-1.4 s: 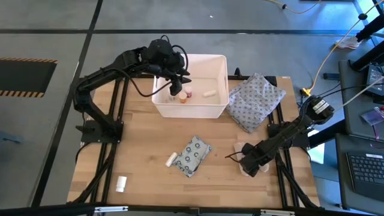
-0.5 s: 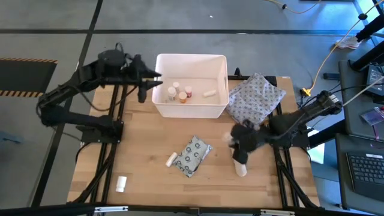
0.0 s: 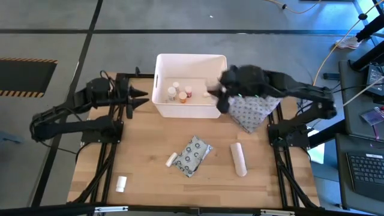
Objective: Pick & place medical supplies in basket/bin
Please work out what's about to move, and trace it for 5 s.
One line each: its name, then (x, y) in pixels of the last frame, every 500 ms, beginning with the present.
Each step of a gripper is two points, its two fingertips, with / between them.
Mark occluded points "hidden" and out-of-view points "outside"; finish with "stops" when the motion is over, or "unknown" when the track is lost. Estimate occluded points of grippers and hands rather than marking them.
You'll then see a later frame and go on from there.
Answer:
beige bandage roll: (216, 91) (211, 93) (207, 95) (202, 97) stops
beige bandage roll: (239, 159) (239, 159) (239, 159) (239, 159) (239, 159) (239, 159) (239, 159) (239, 159) (239, 160) (239, 162) (226, 159)
robot's left gripper: (148, 94)/(150, 99) (148, 97)/(149, 102) (148, 97)/(149, 102) (148, 97)/(149, 102) (148, 97)/(149, 102) (148, 98)/(149, 103) (147, 100)/(148, 106) stops
robot's right gripper: (207, 92)/(210, 86) (199, 84)/(202, 79) (201, 94)/(204, 90) (202, 97)/(206, 91) (204, 92)/(210, 83) (206, 87)/(214, 77) (216, 115)/(223, 104) (238, 144)/(249, 137) (233, 157)/(244, 151) (232, 162)/(239, 157) (222, 164)/(223, 160)

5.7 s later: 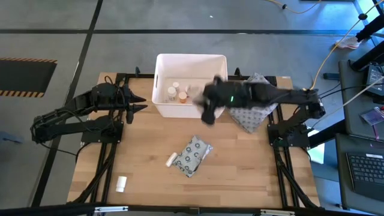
beige bandage roll: (201, 100) (206, 63) (207, 82) (208, 89) stops
robot's left gripper: (147, 100)/(148, 106) (147, 100)/(148, 106) (146, 102)/(147, 107) (148, 105)/(149, 110) (153, 103)/(153, 109) (164, 117)/(162, 126) (170, 133)/(169, 143) (169, 150)/(170, 158) (170, 156)/(172, 164) (169, 157)/(170, 164) (172, 162)/(173, 164)
robot's right gripper: (193, 103)/(195, 97) (198, 65)/(202, 62) (200, 84)/(203, 81) (204, 91)/(207, 87) (203, 93)/(210, 85) (205, 84)/(213, 75) (218, 101)/(225, 89) (229, 110)/(238, 100) (228, 114)/(236, 104) stops

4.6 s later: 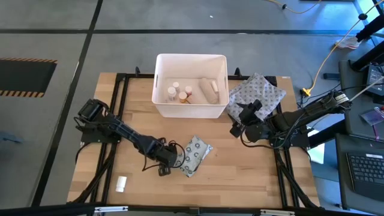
small white gauze roll: hidden hidden hidden (199, 88) (201, 91) (203, 93) stops
robot's left gripper: (169, 157)/(170, 163) (175, 161)/(175, 164) (193, 117)/(193, 120) (201, 86)/(202, 89) (205, 92)/(207, 94) (207, 93)/(209, 98) (207, 78)/(208, 86) (164, 107)/(165, 115) (152, 134)/(155, 141) (128, 166)/(135, 170) (124, 177)/(131, 180)

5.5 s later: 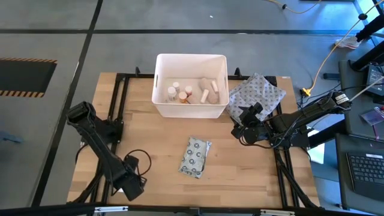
white pill bottle: (121, 184) hidden hidden hidden hidden hidden hidden (149, 156) (173, 128) (190, 128) (193, 144)
robot's left gripper: (124, 177)/(131, 181) (126, 183)/(136, 189) (130, 180)/(140, 186) (122, 183)/(132, 188) (117, 186)/(126, 189) (115, 186)/(124, 189) (118, 187)/(125, 190) (151, 160)/(156, 167) (167, 114)/(174, 119) (195, 124)/(197, 132) (200, 142)/(195, 151)
robot's right gripper: (230, 117)/(238, 107) (230, 117)/(238, 107) (230, 117)/(238, 107) (230, 116)/(238, 106) (229, 116)/(238, 106) (228, 116)/(236, 107) (227, 116)/(236, 107) (226, 113)/(234, 104) (215, 116)/(223, 104) (210, 117)/(217, 105) (206, 128)/(210, 115)

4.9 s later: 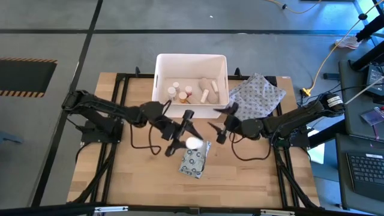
white pill bottle: (194, 143) (187, 146) (183, 145) (179, 145) (176, 145) (174, 144) (175, 141) (175, 138) (178, 134) (188, 129) (187, 130)
robot's left gripper: (203, 139)/(198, 149) (196, 145)/(189, 151) (191, 145)/(186, 150) (187, 146)/(182, 150) (182, 148)/(176, 152) (183, 145)/(177, 150) (180, 145)/(174, 149) (179, 141)/(172, 145) (186, 137)/(177, 141) (193, 129)/(187, 134) (188, 130)/(184, 135)
robot's right gripper: (207, 122)/(213, 109) (209, 146)/(205, 131) (209, 145)/(206, 129) (196, 147)/(192, 131) (186, 152)/(182, 137) (186, 152)/(181, 136) (185, 145)/(179, 132) (185, 146)/(179, 132) (185, 148)/(180, 134) (198, 142)/(196, 129) (199, 143)/(195, 130)

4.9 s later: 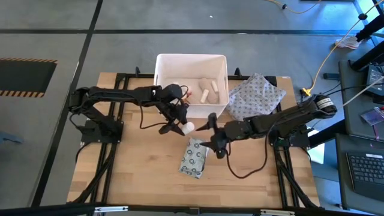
white pill bottle: (187, 128) (186, 134) (185, 136) (185, 137) (185, 137) (188, 137) (205, 134) (214, 138) (207, 138) (202, 138) (199, 139)
robot's left gripper: (189, 129)/(185, 135) (187, 135)/(183, 141) (185, 138)/(181, 143) (185, 138)/(180, 144) (185, 137)/(181, 143) (184, 131)/(179, 138) (196, 122)/(190, 131) (203, 120)/(196, 129) (203, 130)/(196, 138) (202, 134)/(193, 143) (201, 135)/(194, 142)
robot's right gripper: (200, 144)/(196, 130) (194, 139)/(190, 126) (188, 143)/(182, 130) (187, 141)/(183, 133) (187, 141)/(183, 134) (190, 142)/(186, 134) (204, 136)/(204, 128) (216, 142)/(219, 134) (207, 143)/(209, 135) (202, 141)/(203, 133) (200, 141)/(201, 133)

